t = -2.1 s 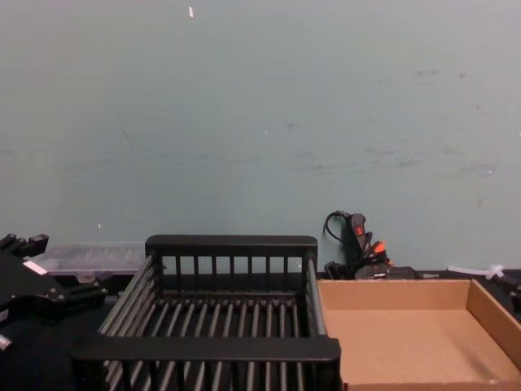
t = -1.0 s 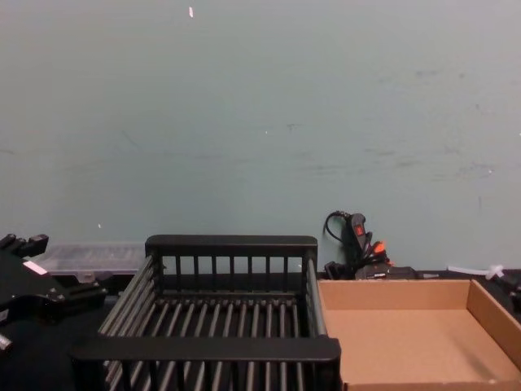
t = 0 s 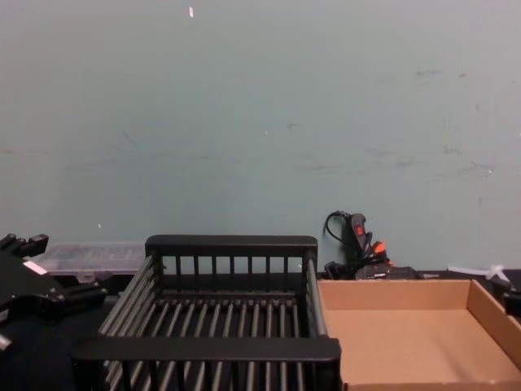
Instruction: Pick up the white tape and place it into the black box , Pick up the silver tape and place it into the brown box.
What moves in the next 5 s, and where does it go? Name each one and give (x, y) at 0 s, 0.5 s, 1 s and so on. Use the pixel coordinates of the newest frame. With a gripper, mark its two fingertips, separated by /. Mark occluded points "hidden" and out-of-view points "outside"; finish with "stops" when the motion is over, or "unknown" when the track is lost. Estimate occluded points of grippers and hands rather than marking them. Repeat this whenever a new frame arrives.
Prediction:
right gripper: (492, 283)/(519, 245) (499, 300)/(519, 263) (506, 366)/(519, 327) outside outside outside outside outside outside outside outside

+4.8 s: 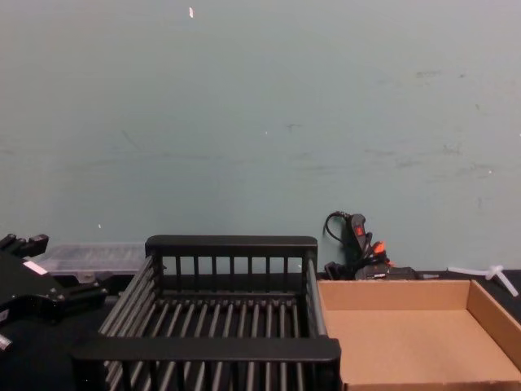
silver tape roll: hidden hidden hidden hidden hidden (446, 296) (441, 316) (436, 336) (438, 343) stops
right gripper: outside outside outside outside outside (451, 281)/(466, 274) (444, 293)/(461, 285) (438, 305)/(457, 297) (427, 310)/(464, 296) (418, 314)/(475, 292) (418, 314)/(475, 292)

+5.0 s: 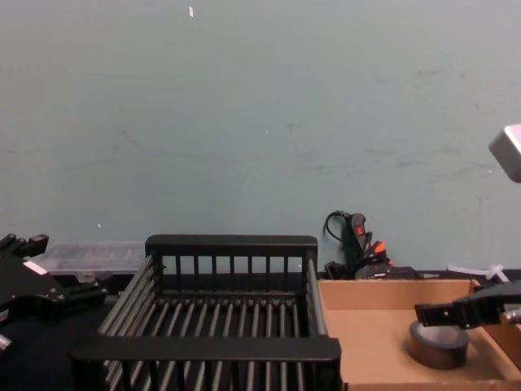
right gripper: (418, 314)/(475, 292) (419, 297)/(477, 277) (431, 335)/(488, 304) (402, 381)/(458, 346) outside outside outside outside outside outside outside

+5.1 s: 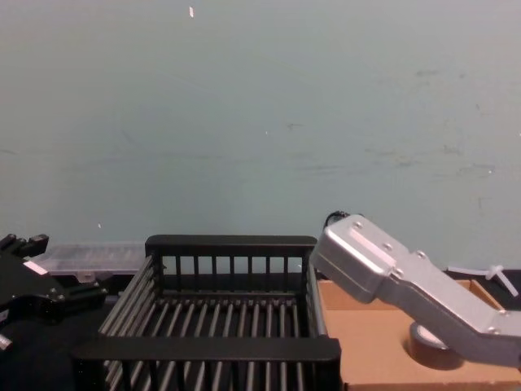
white tape roll: hidden hidden hidden hidden hidden (281, 362) (278, 287) (269, 258) (258, 264) (247, 283) (241, 295)
right gripper: outside outside outside outside (308, 389)/(317, 389) (303, 336)/(313, 326) (301, 254)/(313, 242) (294, 229)/(304, 218) (283, 237)/(292, 227) (270, 257)/(279, 248) (263, 269)/(272, 260)

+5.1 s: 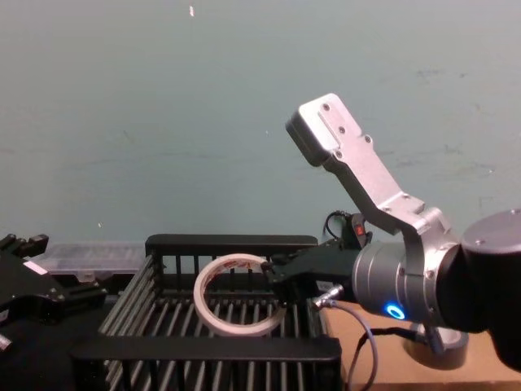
white tape roll: (241, 295) (246, 343) stops
right gripper: (263, 269)/(272, 260) (249, 278)/(284, 252) (239, 285)/(298, 244) (288, 270)/(348, 230) (336, 255)/(398, 216) (385, 239)/(449, 203) (420, 276)/(478, 229) (425, 284)/(484, 237) (424, 284)/(484, 242) stops

